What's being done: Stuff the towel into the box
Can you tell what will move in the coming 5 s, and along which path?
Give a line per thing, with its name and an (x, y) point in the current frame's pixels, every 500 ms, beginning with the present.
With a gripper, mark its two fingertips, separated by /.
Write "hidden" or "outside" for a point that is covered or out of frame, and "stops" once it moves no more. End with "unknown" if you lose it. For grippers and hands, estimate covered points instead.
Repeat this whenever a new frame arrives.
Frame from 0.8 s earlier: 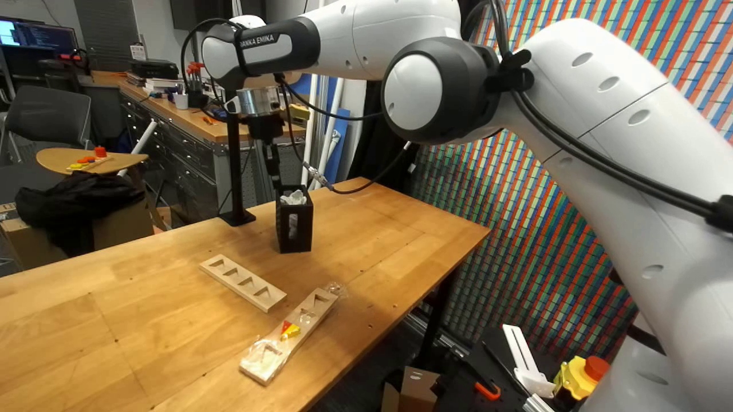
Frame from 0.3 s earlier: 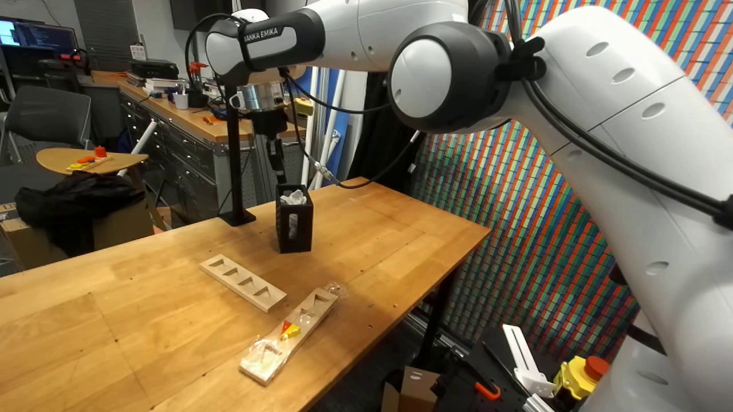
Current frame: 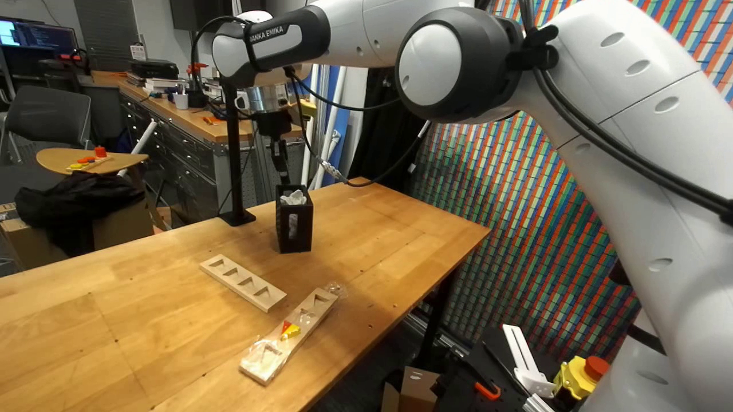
gripper: (288, 183)/(288, 183) (290, 192)/(290, 192) (294, 203)/(294, 203) (298, 208)/(298, 208) (304, 213)/(304, 213) (304, 214)/(304, 214) (305, 224)/(305, 224) (306, 227)/(306, 227) (306, 213)/(306, 213) (317, 174)/(317, 174) (336, 160)/(336, 162)

